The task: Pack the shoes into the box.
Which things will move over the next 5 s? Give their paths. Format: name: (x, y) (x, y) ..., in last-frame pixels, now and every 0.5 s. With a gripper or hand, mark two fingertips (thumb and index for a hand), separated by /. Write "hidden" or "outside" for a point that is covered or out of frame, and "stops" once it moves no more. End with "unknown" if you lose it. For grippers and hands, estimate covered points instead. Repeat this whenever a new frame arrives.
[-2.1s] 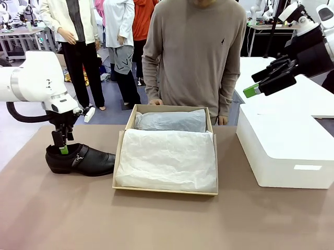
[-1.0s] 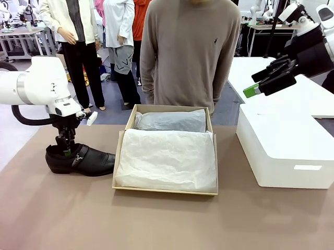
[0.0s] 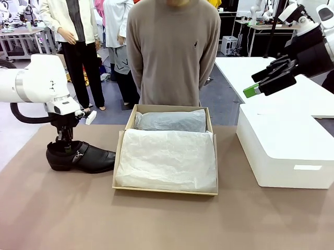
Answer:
black leather shoe: (81, 157) (72, 141) (66, 125) (73, 117) (74, 117) (82, 110) (91, 107) (96, 108) (98, 109) (113, 103) (126, 101)
robot's left gripper: (69, 153)/(70, 152) (60, 143)/(61, 143) (48, 124)/(48, 123) (58, 119)/(58, 119) (57, 121)/(57, 121) (64, 116)/(63, 115) (80, 109)/(79, 109) (85, 109)/(85, 109) (88, 110)/(87, 110) (105, 105)/(104, 105) (122, 103)/(121, 103)

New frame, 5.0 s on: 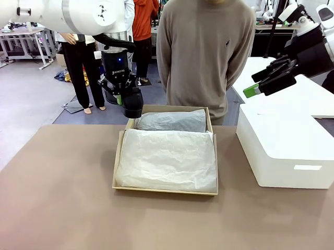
black leather shoe: (126, 101) (126, 101) (130, 102) (147, 101) (152, 102) (157, 102) (160, 104) (168, 109) (175, 110) (174, 110) (174, 114)
robot's left gripper: (122, 103)/(121, 103) (122, 103)/(121, 104) (131, 104)/(130, 104) (154, 105)/(153, 105) (167, 106)/(167, 107) (166, 107)/(166, 107) (170, 108)/(170, 109) (179, 114)/(179, 114) (188, 115)/(187, 115) (187, 115)/(187, 115) (187, 118)/(187, 119)

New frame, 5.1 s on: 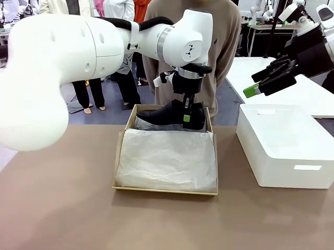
black leather shoe: (174, 115) (174, 120) (174, 121) (174, 123) (173, 132) (173, 137) stops
white tissue paper: (167, 160) (167, 160) (167, 160) (167, 160) (169, 153) (170, 148) stops
hand on the right: outside outside outside outside outside outside outside outside (214, 123)/(218, 126) (206, 96)/(210, 103) (191, 111)/(192, 117)
robot's left gripper: (187, 119)/(187, 119) (188, 124)/(188, 124) (189, 126)/(189, 126) (189, 127)/(189, 128) (190, 119)/(190, 126) (186, 106)/(185, 118) (190, 108)/(189, 120) (192, 107)/(188, 119) (176, 95)/(160, 103) (153, 94)/(128, 97) (151, 96)/(125, 98)

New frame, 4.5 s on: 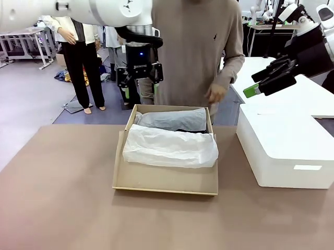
black leather shoe: (173, 137) (173, 137) (171, 133) (170, 127) (170, 130) hidden hidden hidden hidden hidden hidden
white tissue paper: (170, 148) (170, 148) (171, 148) (171, 149) (171, 150) (170, 142) (168, 129) (169, 117) (169, 122) stops
hand on the left: outside (161, 105)/(158, 109) (166, 101)/(165, 104) (172, 96)/(174, 98) (171, 88)/(175, 90) (165, 97)/(168, 103) (159, 117)/(158, 132) (161, 103)/(156, 110) (163, 97)/(153, 107) (166, 76)/(160, 87) (173, 62)/(171, 69)
hand on the right: (206, 96)/(210, 103) (191, 111)/(192, 117) (184, 116)/(185, 122) (179, 119)/(180, 124) (177, 128)/(180, 132) (182, 126)/(182, 133) (189, 116)/(185, 125) (187, 99)/(187, 106) (186, 95)/(190, 108) (192, 80)/(198, 93) (207, 89)/(211, 96)
robot's left gripper: (153, 94)/(128, 97) (151, 96)/(125, 98) (151, 95)/(126, 98) (134, 89)/(112, 86) (108, 90)/(97, 85) (101, 95)/(95, 89) (101, 95)/(96, 89) (91, 95)/(94, 86) (96, 96)/(99, 90) (96, 95)/(97, 93) (97, 92)/(97, 92)

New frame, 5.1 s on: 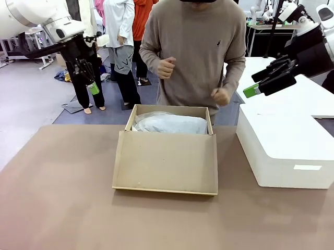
hand on the left: (175, 60)/(174, 66) (208, 94)/(207, 101) outside outside outside outside outside outside outside outside outside
robot's left gripper: (97, 93)/(97, 93) (98, 94)/(98, 94) (98, 104)/(98, 104) (100, 114)/(100, 114) (101, 119)/(101, 119) (102, 119)/(102, 119) (105, 129)/(105, 129) (110, 139)/(110, 139) (114, 147)/(114, 147) (118, 151)/(118, 151) (121, 155)/(121, 155)

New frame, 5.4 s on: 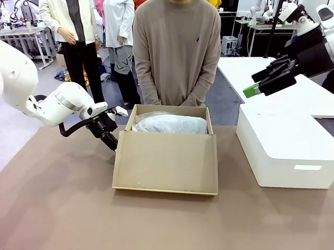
cardboard shoe box with hinged lid: (166, 150) (167, 149) (168, 146) (170, 132) (172, 118) (170, 128) stops
robot's left gripper: (124, 157)/(124, 157) (124, 157)/(124, 157) (125, 154)/(125, 154) (126, 143)/(126, 143) (129, 129)/(129, 129) (131, 116)/(131, 116) (131, 113)/(131, 113) (132, 115)/(132, 115) (132, 115)/(132, 115) (132, 115)/(132, 115) (122, 107)/(122, 107)
robot's right gripper: (254, 79)/(246, 93) (254, 79)/(246, 93) (254, 79)/(246, 93) (254, 79)/(246, 93) (254, 79)/(246, 93) (254, 79)/(246, 93) (254, 79)/(246, 93) (254, 79)/(246, 93) (254, 79)/(246, 93) (254, 79)/(246, 93) (245, 80)/(236, 93)

